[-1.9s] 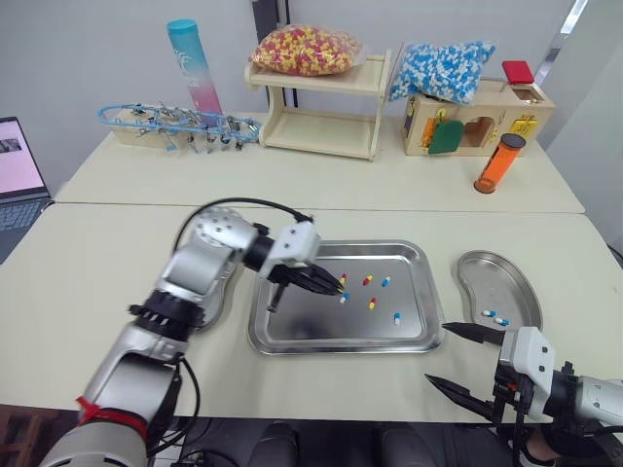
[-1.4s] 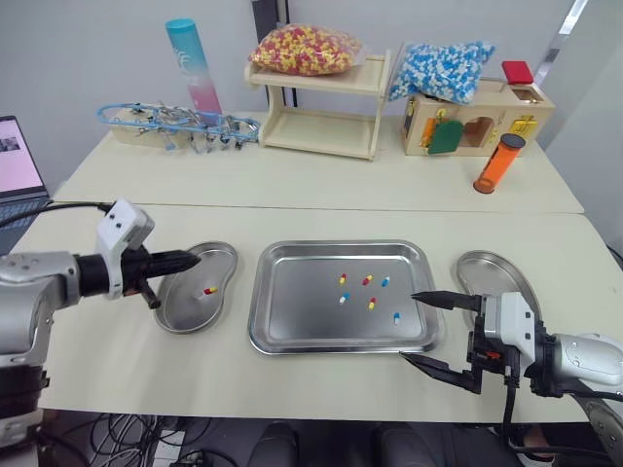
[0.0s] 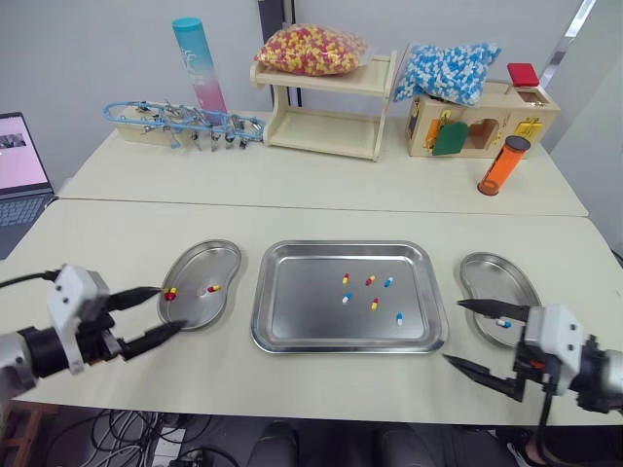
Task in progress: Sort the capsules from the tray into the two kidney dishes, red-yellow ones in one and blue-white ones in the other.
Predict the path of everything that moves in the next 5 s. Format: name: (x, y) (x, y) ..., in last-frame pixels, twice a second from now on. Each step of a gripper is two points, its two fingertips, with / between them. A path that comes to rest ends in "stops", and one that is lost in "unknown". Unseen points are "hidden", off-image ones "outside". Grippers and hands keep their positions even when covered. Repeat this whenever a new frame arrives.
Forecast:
blue-white capsule: (345, 298) (345, 298) (345, 298) (345, 298) (345, 298) (345, 298) (345, 298) (345, 297) (366, 296) (419, 296) (471, 295)
left gripper: (163, 289)/(188, 322) (178, 346)/(210, 376) (209, 341)/(237, 381) (240, 336)/(263, 386) (255, 328)/(276, 378) (260, 325)/(279, 375) (257, 323)/(279, 371) (265, 320)/(286, 369) (274, 316)/(294, 367) (284, 314)/(302, 366) (293, 312)/(311, 365)
right gripper: (457, 303)/(442, 354) (542, 317)/(518, 361) (480, 294)/(470, 334) (419, 271)/(422, 307) (372, 279)/(379, 310) (341, 287)/(346, 307) (340, 290)/(345, 307) (341, 293)/(345, 303) (365, 290)/(365, 300) (421, 282)/(415, 300) (477, 274)/(464, 300)

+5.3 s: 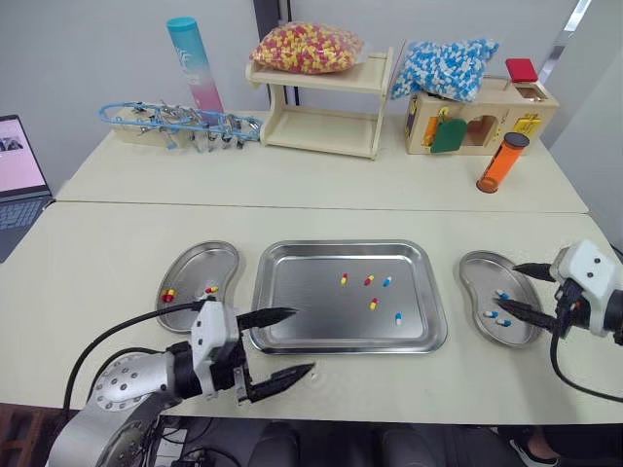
red-yellow capsule: (344, 279) (344, 279) (344, 279) (344, 279) (344, 279) hidden hidden (346, 279) (342, 279) (328, 282) (265, 291)
left gripper: (299, 310)/(315, 364) (213, 318)/(249, 349) (201, 294)/(238, 323) (255, 264)/(278, 293) (298, 275)/(316, 288) (324, 262)/(345, 268) (338, 260)/(359, 266) (342, 273)/(355, 275) (339, 276)/(345, 280) (325, 278)/(330, 283) (264, 288)/(268, 293)
right gripper: (511, 269)/(494, 300) (524, 303)/(501, 337) (514, 312)/(486, 355) (469, 304)/(447, 351) (451, 306)/(429, 351) (447, 313)/(424, 356) (444, 317)/(419, 359) (443, 317)/(418, 359) (444, 316)/(418, 357) (442, 314)/(417, 357) (432, 306)/(411, 355)

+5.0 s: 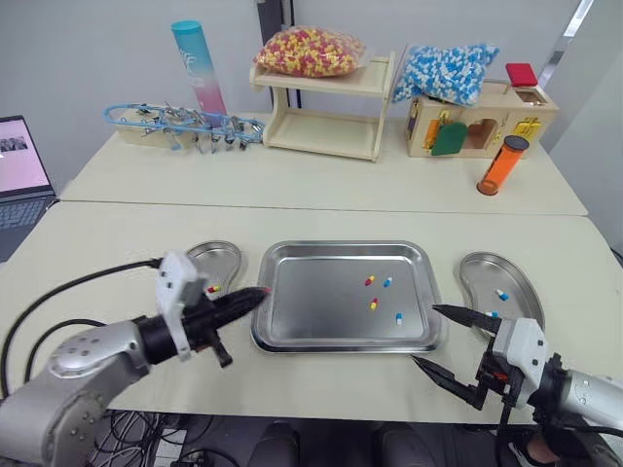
red-yellow capsule: (265, 291) (198, 283) (215, 294) (218, 297) (218, 297) (218, 297) (218, 297) (218, 297) (218, 297) (218, 297) hidden
left gripper: (264, 288)/(268, 293) (198, 279)/(201, 284) (174, 274)/(204, 287) (197, 289)/(227, 316) (231, 309)/(254, 350) (251, 319)/(271, 367) (239, 331)/(261, 377) (236, 325)/(260, 371) (238, 322)/(264, 367) (252, 312)/(277, 355) (306, 301)/(330, 332)
right gripper: (432, 306)/(411, 355) (403, 303)/(396, 365) (401, 303)/(395, 366) (440, 305)/(428, 362) (489, 306)/(469, 356) (546, 318)/(518, 361) (556, 309)/(529, 349) (554, 317)/(531, 360) (531, 313)/(511, 359) (493, 310)/(477, 360) (482, 320)/(465, 369)

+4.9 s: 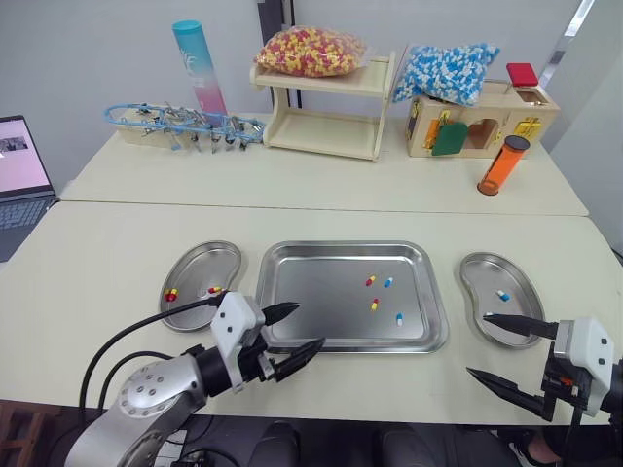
red-yellow capsule: (374, 305) (374, 305) (374, 305) (375, 305) (375, 305) (375, 305) (374, 305) (360, 300) (310, 294) (212, 289) (182, 280)
left gripper: (300, 305)/(325, 339) (330, 287)/(352, 307) (356, 279)/(378, 293) (360, 285)/(381, 296) (363, 292)/(383, 300) (367, 298)/(384, 303) (370, 299)/(379, 304) (359, 295)/(364, 301) (308, 290)/(312, 296) (212, 286)/(216, 290) (182, 276)/(187, 279)
right gripper: (482, 317)/(465, 367) (481, 328)/(465, 378) (477, 331)/(462, 381) (475, 327)/(459, 377) (473, 323)/(456, 372) (471, 320)/(453, 367) (470, 319)/(451, 366) (465, 316)/(447, 363) (457, 309)/(441, 357) (438, 297)/(427, 350) (412, 290)/(408, 350)

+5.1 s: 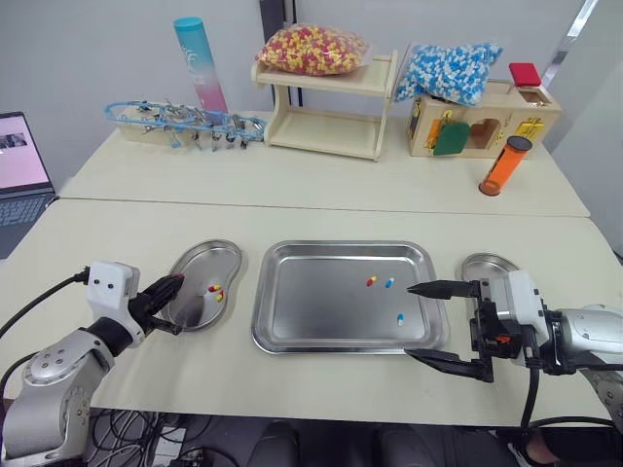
red-yellow capsule: (179, 278) (200, 292) (200, 292) hidden hidden hidden (200, 292) stops
left gripper: (179, 274)/(184, 277) (168, 259)/(203, 270) (199, 269)/(235, 297) (234, 276)/(264, 311) (258, 282)/(284, 314) (278, 287)/(301, 314) (310, 281)/(331, 303) (343, 267)/(365, 283) (354, 271)/(374, 282) (361, 272)/(377, 282) (361, 268)/(372, 274)
right gripper: (407, 289)/(404, 350) (407, 291)/(404, 351) (426, 290)/(417, 346) (471, 308)/(451, 358) (482, 310)/(459, 358) (483, 307)/(460, 354) (482, 307)/(458, 353) (477, 310)/(452, 355) (472, 309)/(447, 353) (469, 308)/(444, 352) (466, 307)/(441, 352)

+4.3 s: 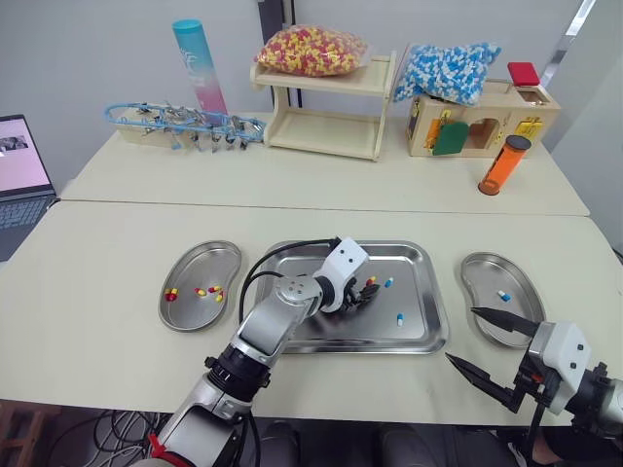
red-yellow capsule: (370, 281) (367, 275) (364, 268) (286, 292) hidden (208, 301) stops
left gripper: (360, 274)/(380, 285) (361, 270)/(374, 277) (362, 265)/(368, 269) (287, 289)/(291, 294) (202, 281)/(206, 284) (175, 269)/(205, 276) (168, 281)/(203, 291) (184, 323)/(220, 349) (225, 334)/(248, 379) (266, 345)/(275, 410) (271, 337)/(282, 400)
right gripper: (470, 308)/(445, 352) (467, 308)/(442, 352) (464, 307)/(439, 351) (433, 290)/(415, 341) (416, 284)/(404, 337) (414, 285)/(404, 339) (407, 284)/(400, 344) (407, 279)/(401, 338) (429, 299)/(418, 348) (451, 318)/(434, 359) (416, 310)/(402, 330)

